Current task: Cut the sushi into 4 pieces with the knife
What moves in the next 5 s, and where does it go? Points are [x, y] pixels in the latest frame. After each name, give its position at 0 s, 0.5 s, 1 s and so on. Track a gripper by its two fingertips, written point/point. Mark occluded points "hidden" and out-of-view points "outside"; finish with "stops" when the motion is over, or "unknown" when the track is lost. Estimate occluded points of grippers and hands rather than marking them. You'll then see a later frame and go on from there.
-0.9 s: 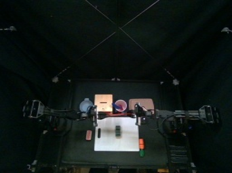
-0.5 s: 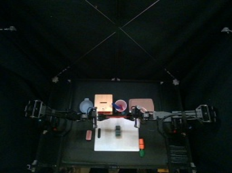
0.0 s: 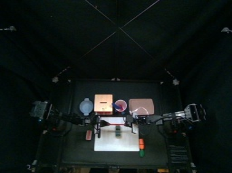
red knife: [118, 125] [119, 126] [119, 127] [119, 127] [119, 127] [119, 128] [119, 128] [119, 129] [119, 131] stops
sushi roll piece: [118, 128] [118, 128] [118, 128] [118, 128] [118, 128] [117, 122] stops
left gripper: [110, 125]/[110, 124] [111, 127]/[111, 126] [112, 127]/[112, 126] [112, 127]/[112, 126] [112, 127]/[112, 126] [112, 128]/[112, 127] [112, 128]/[112, 127] [112, 129]/[112, 128] [112, 130]/[112, 129] stops
right gripper: [124, 124]/[124, 126] [125, 126]/[125, 128] [125, 126]/[125, 128] [125, 126]/[125, 128] [125, 126]/[125, 128] [125, 127]/[125, 128] [125, 127]/[125, 129] [126, 129]/[126, 130] [126, 130]/[126, 132] stops

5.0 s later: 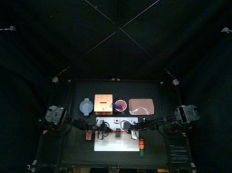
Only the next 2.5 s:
sushi roll piece: [118, 130] [118, 126] [118, 124] stops
sushi roll piece: [118, 134] [118, 134] [118, 134] [118, 134] [118, 133] [119, 129]

